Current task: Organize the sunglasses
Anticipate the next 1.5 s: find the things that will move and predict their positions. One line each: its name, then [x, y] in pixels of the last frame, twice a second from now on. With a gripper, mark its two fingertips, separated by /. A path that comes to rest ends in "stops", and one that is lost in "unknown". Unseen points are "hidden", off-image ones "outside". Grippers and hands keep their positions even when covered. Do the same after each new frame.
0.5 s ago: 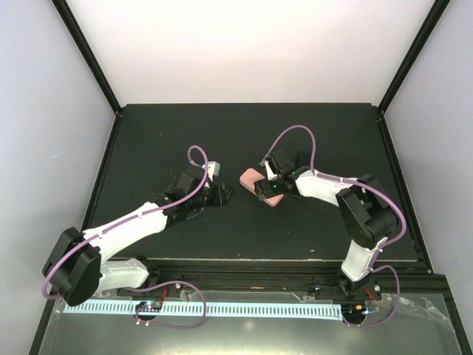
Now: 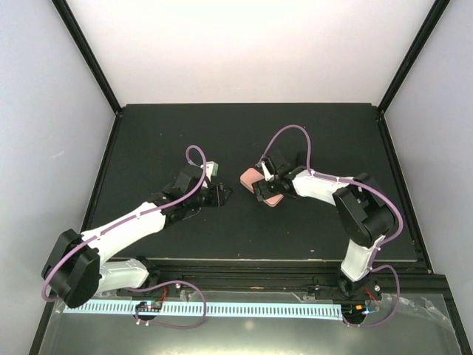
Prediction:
pink glasses case: [262, 187] [265, 182] [271, 178] [279, 173]
robot's left gripper: [221, 190]/[231, 190] [219, 190]/[230, 190] [217, 191]/[229, 191] [197, 185]/[221, 185]
robot's right gripper: [255, 192]/[273, 185] [256, 186]/[273, 181] [273, 171]/[291, 175] [276, 154]/[302, 159]

